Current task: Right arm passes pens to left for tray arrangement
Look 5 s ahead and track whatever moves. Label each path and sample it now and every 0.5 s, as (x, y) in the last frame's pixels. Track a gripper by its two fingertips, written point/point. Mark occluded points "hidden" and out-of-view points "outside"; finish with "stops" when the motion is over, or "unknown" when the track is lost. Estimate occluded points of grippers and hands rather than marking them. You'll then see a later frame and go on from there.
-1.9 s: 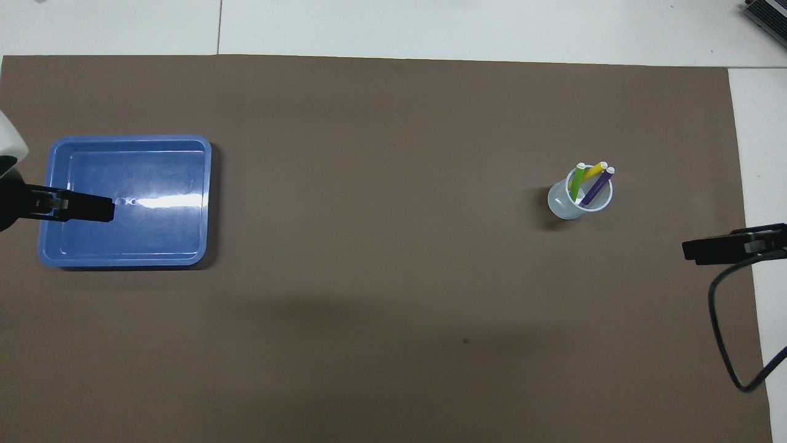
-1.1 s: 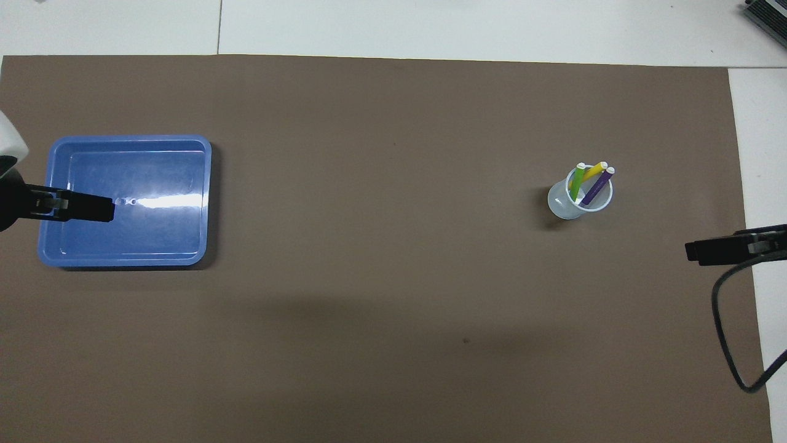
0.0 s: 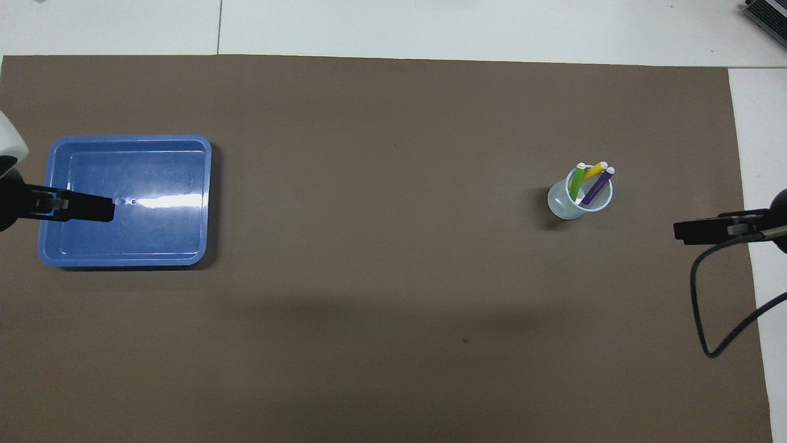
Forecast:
robot's right gripper: (740, 222)/(678, 230) (719, 195)/(665, 202) (692, 187)/(639, 195) (683, 173)/(639, 199) (687, 149)/(652, 182) (673, 140)/(645, 169) (661, 144)/(634, 169) (640, 145)/(616, 169) (634, 140)/(612, 162) (621, 142)/(601, 161) (620, 150)/(601, 167)

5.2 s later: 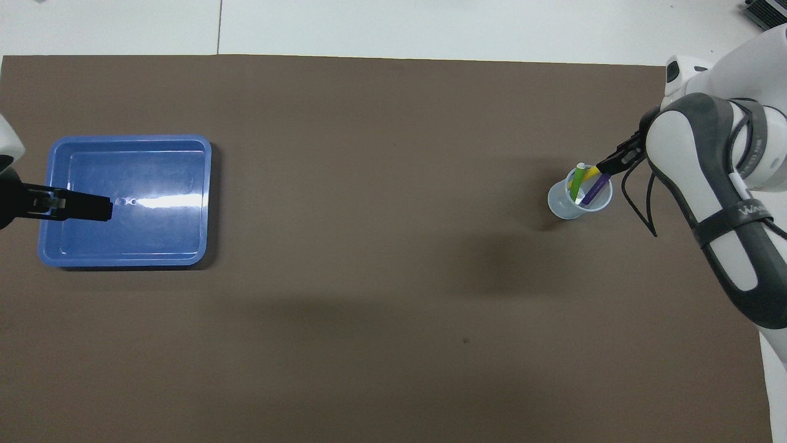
robot's left gripper: (104, 210)/(31, 203) (100, 209)/(28, 203) (93, 205)/(20, 202) (98, 205)/(26, 211) (100, 208)/(27, 217) (104, 213)/(32, 221) (102, 214)/(30, 222) (101, 214)/(29, 222) (100, 214)/(27, 222) (100, 214)/(27, 222) (76, 218)/(4, 231)
robot's right gripper: (620, 151)/(600, 168) (619, 158)/(600, 173) (616, 164)/(601, 178) (616, 169)/(603, 181) (614, 172)/(604, 181) stops

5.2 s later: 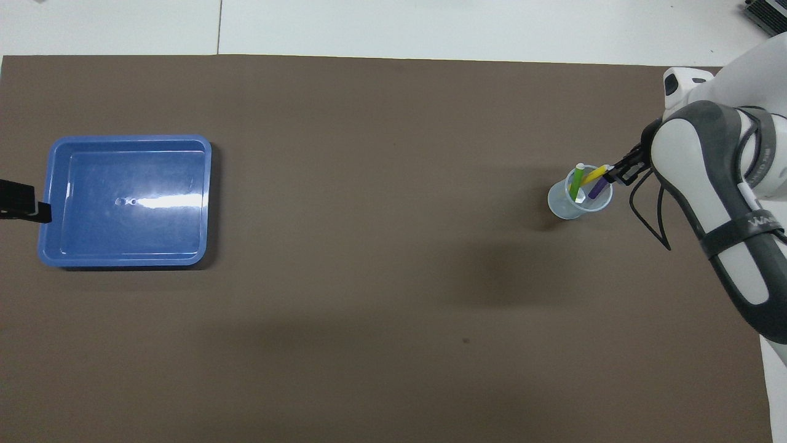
purple pen: (599, 187) (611, 179) (613, 172) (566, 168) (489, 165) (424, 165) (371, 174) (342, 186) (329, 195) (319, 203) (314, 208)
robot's left gripper: (43, 214)/outside (73, 194)/(6, 206) (106, 180)/(44, 194) (152, 208)/(97, 241) (174, 199)/(136, 250) (212, 195)/(198, 250) (226, 162)/(230, 221) (231, 136)/(246, 194) (299, 167)/(308, 223) (301, 172)/(310, 222) (317, 185)/(324, 228)
robot's right gripper: (613, 172)/(607, 178) (627, 164)/(621, 170) (640, 155)/(634, 162) (587, 158)/(581, 167) (499, 156)/(492, 164) (448, 155)/(438, 157) (390, 169)/(380, 167) (369, 182)/(358, 178) (347, 198)/(337, 193) (344, 201)/(333, 196) (337, 208)/(326, 203)

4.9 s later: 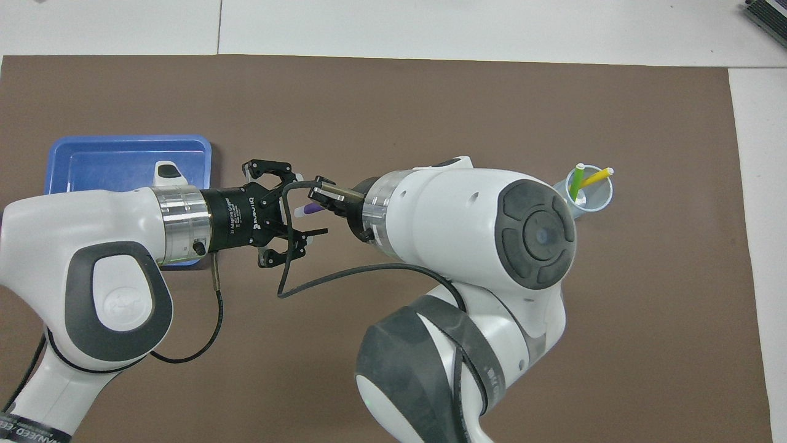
purple pen: (315, 207) (312, 211) (308, 213) (306, 214) (281, 229) (234, 235) (184, 237) (158, 217) (163, 195) (168, 187) (171, 188)
robot's left gripper: (315, 182)/(322, 227) (317, 185)/(324, 226) (321, 202)/(323, 212) (319, 203)/(320, 213) (285, 221)/(283, 230) (247, 235)/(240, 241) (196, 237)/(188, 239) (162, 216)/(154, 216) (171, 190)/(163, 190) (176, 187)/(169, 187) (179, 188)/(172, 188)
robot's right gripper: (339, 206)/(328, 201) (335, 210)/(325, 205) (334, 211)/(323, 206) (334, 213)/(320, 207) (356, 213)/(313, 194) (398, 194)/(353, 173) (445, 176)/(399, 157) (485, 168)/(433, 153) (540, 173)/(489, 164) (612, 178)/(562, 180) (642, 183)/(593, 202)

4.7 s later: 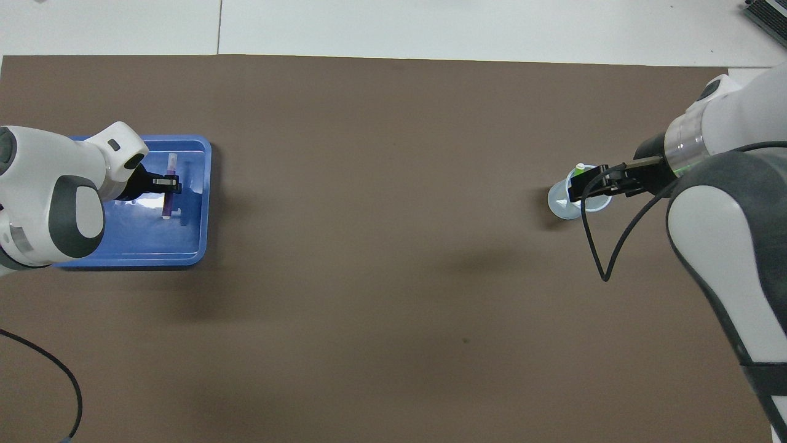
robot's left gripper: (177, 187)/(170, 187) (180, 189)/(172, 189) (184, 189)/(168, 189) (184, 185)/(161, 186) (177, 167)/(138, 170) (165, 158)/(122, 161) (161, 171)/(118, 173) (160, 182)/(117, 192) (164, 187)/(124, 205) (178, 193)/(143, 220) (186, 196)/(154, 228)
robot's right gripper: (624, 190)/(572, 195) (653, 168)/(607, 196) (633, 149)/(601, 181) (619, 142)/(599, 176) (617, 153)/(604, 185) (615, 160)/(610, 186) (611, 158)/(611, 183) (608, 161)/(609, 183) (606, 166)/(607, 181) stops

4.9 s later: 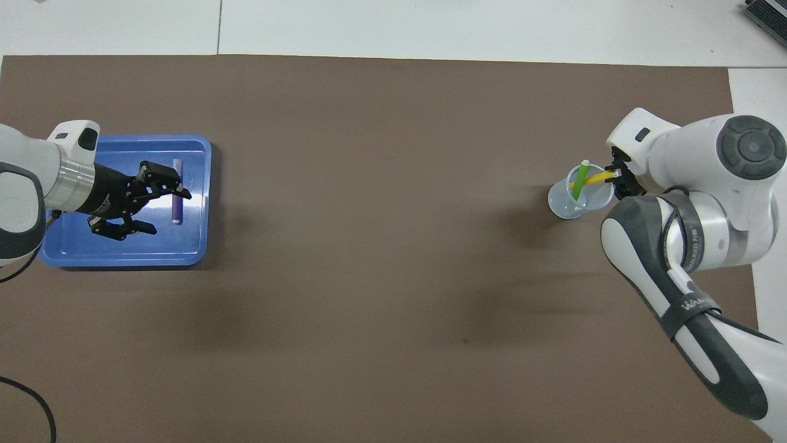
yellow pen: (592, 182) (597, 178) (614, 168) (630, 157) (629, 151) (593, 153) (536, 160) (499, 163) (448, 179) (417, 186) (386, 193)
robot's left gripper: (186, 195)/(154, 227) (187, 196)/(156, 230) (189, 197)/(159, 231) (195, 198)/(166, 235) (212, 194)/(187, 234) (240, 191)/(218, 234) (255, 179)/(240, 229) (266, 165)/(258, 219) (281, 158)/(277, 213) (311, 154)/(309, 209) (332, 153)/(333, 206)
robot's right gripper: (610, 169)/(610, 179) (613, 167)/(613, 176) (625, 161)/(625, 171) (650, 148)/(650, 158) (670, 134)/(670, 146) (617, 141)/(616, 153) (555, 154)/(551, 166) (520, 154)/(516, 166) (455, 167)/(451, 179) (422, 181)/(417, 193) (393, 187)/(388, 198)

